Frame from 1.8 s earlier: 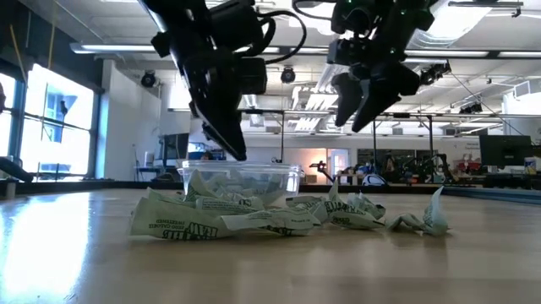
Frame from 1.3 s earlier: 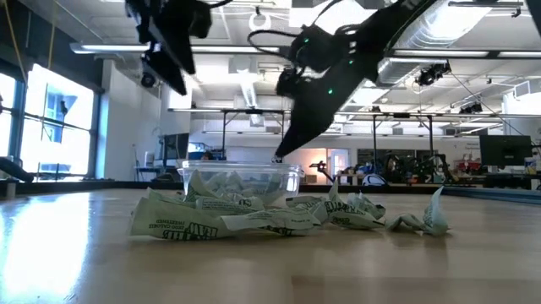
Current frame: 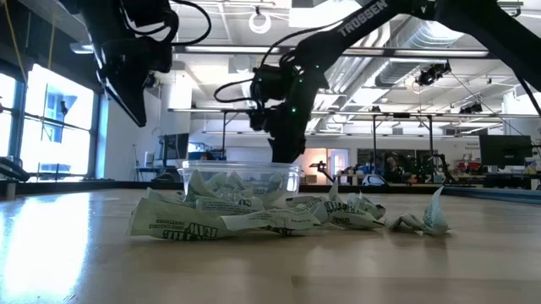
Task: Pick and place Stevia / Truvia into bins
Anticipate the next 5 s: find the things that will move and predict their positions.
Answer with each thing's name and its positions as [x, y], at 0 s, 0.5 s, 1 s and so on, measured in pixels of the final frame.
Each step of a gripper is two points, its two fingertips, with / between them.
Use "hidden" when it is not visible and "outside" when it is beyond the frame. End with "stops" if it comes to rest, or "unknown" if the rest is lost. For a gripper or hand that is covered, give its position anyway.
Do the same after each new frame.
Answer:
robot's left gripper: [144, 126]/[145, 122] [151, 123]/[153, 119] [153, 123]/[155, 119] [153, 123]/[155, 120] [155, 122]/[156, 119] [167, 129]/[169, 126] [237, 166]/[238, 165] [265, 189]/[267, 188] [270, 162]/[271, 162] [256, 195]/[258, 194] [265, 188]/[265, 188]
robot's right gripper: [274, 177]/[275, 178] [273, 169]/[275, 169] [258, 181]/[262, 180] [276, 184]/[278, 183] [270, 175]/[277, 175] [284, 174]/[285, 172] [318, 129]/[319, 131] [330, 96]/[332, 96] stops

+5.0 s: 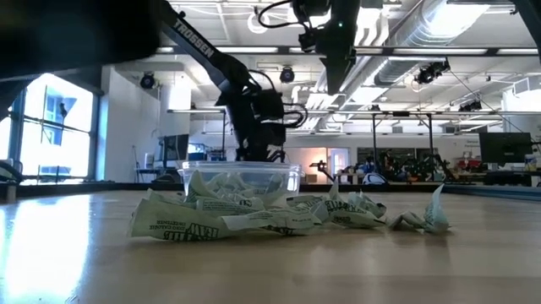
robot's left gripper: [265, 188]/[265, 188] [261, 176]/[261, 176] [249, 189]/[249, 189] [269, 156]/[269, 156] [228, 107]/[228, 106] [197, 80]/[197, 78] [193, 73]/[193, 71] stops
robot's right gripper: [333, 96]/[335, 96] [334, 96]/[337, 96] [335, 96]/[337, 97] [332, 97]/[333, 99] [315, 110]/[316, 115] [291, 162]/[291, 164] [289, 184]/[294, 185] [286, 184]/[288, 184] [291, 193]/[292, 193] [288, 199]/[289, 198] [294, 194]/[294, 194]

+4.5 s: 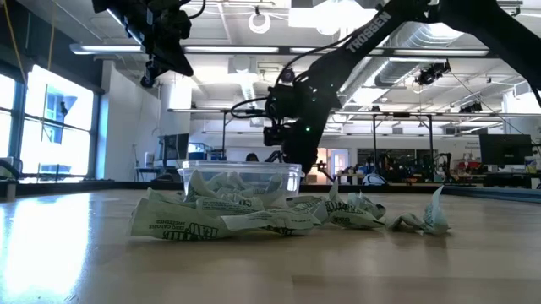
robot's left gripper: [192, 75]/[192, 72] [192, 76]/[192, 73] [190, 86]/[191, 84] [192, 132]/[193, 131] [173, 131]/[174, 130] [169, 115]/[169, 114] [167, 122]/[168, 121] [170, 122]/[170, 120] [172, 121]/[172, 120] [162, 119]/[162, 118] [160, 99]/[161, 98]
robot's right gripper: [288, 199]/[289, 198] [294, 194]/[294, 194] [286, 144]/[286, 144] [278, 152]/[276, 154] [272, 150]/[273, 153] [261, 173]/[266, 172] [267, 192]/[272, 190] [273, 191]/[274, 191] [244, 155]/[245, 155] [253, 183]/[253, 183] [278, 192]/[278, 192]

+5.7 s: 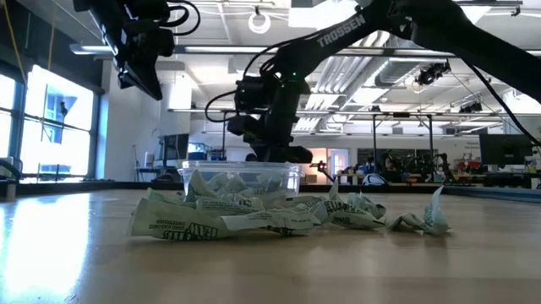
crumpled green sweetener packet: hidden hidden [308, 198] [308, 198] [307, 198] [299, 182] [267, 155] [254, 185] stops
robot's left gripper: [160, 99]/[161, 97] [159, 100]/[160, 98] [160, 100]/[161, 98] [152, 104]/[152, 103] [153, 104]/[154, 103] [153, 104]/[154, 103] [153, 106]/[153, 104] [155, 109]/[155, 107] [163, 122]/[164, 120] [207, 119]/[208, 115] [218, 173]/[226, 169]
robot's right gripper: [263, 183]/[263, 183] [291, 194]/[291, 194] [312, 157]/[314, 158] [310, 187]/[313, 188] [316, 204]/[319, 203] [299, 182]/[299, 182] [267, 146]/[266, 148] [269, 152]/[265, 156] [263, 147]/[263, 148] [348, 146]/[338, 150] [388, 135]/[382, 136]

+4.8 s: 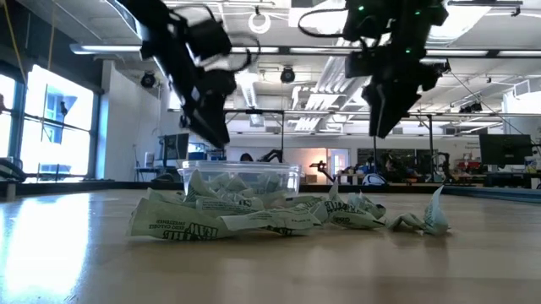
crumpled green sweetener packet: hidden hidden hidden hidden [252, 128] [251, 160] [250, 182] stops
robot's left gripper: [221, 149]/[228, 143] [220, 186]/[225, 184] [224, 198]/[228, 198] [226, 184]/[227, 184] [254, 112]/[254, 112] [232, 145]/[239, 138] [239, 150]/[242, 147] [240, 174]/[232, 176] [241, 195]/[233, 196] [225, 193]/[225, 193] [251, 132]/[251, 130]
robot's right gripper: [380, 137]/[372, 138] [385, 135]/[380, 135] [384, 135]/[380, 135] [382, 135]/[381, 135] [379, 133]/[374, 133] [379, 128]/[374, 133] [379, 132]/[374, 133] [367, 132]/[367, 133] [364, 131]/[367, 132] [366, 132]/[368, 133] [363, 124]/[359, 129]

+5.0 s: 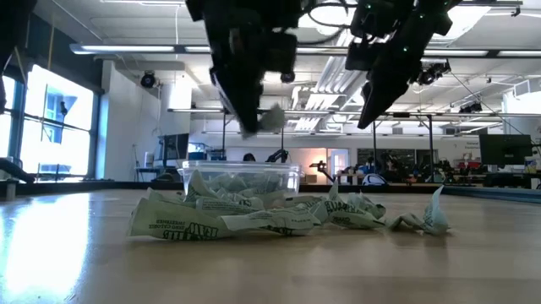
clear plastic bin: [241, 184] [233, 184] [227, 183] stops
crumpled green sweetener packet: [254, 185] [246, 185] [239, 185] stops
crumpled green sweetener packet: [250, 182] [242, 182] [236, 182] stops
crumpled green sweetener packet: [263, 122] [253, 157] [245, 186] stops
crumpled green sweetener packet: [407, 222] [407, 222] [405, 222] [387, 223] [341, 210] [271, 147] [238, 179] stops
twisted green sweetener packet: [434, 215] [434, 215] [434, 214] [439, 211] [458, 215] stops
crumpled green sweetener packet: [348, 214] [348, 214] [347, 214] [333, 213] [302, 212] [295, 213] stops
crumpled green sweetener packet: [357, 203] [357, 203] [356, 203] [350, 203] [331, 204] stops
flat green sweetener packet: [270, 221] [270, 221] [270, 221] [270, 221] [265, 221] [257, 219] stops
crumpled green sweetener packet: hidden hidden hidden hidden hidden hidden hidden hidden hidden [152, 209] [137, 133]
robot's left gripper: [251, 132]/[251, 130] [201, 161]/[201, 159] [146, 37]/[147, 15] outside outside outside [66, 12]/outside [164, 134]/[182, 127] [156, 179]/[180, 177] [149, 212]/[171, 215] [142, 138]/[143, 138]
robot's right gripper: [363, 124]/[359, 129] [414, 110]/[382, 125] [451, 223]/[412, 220] [409, 220]/[386, 218] [380, 226]/[370, 226] [276, 112]/[276, 112] [256, 152]/[257, 158] [333, 106]/[328, 107] [373, 117]/[372, 119] [364, 116]/[367, 118] [353, 122]/[355, 121]

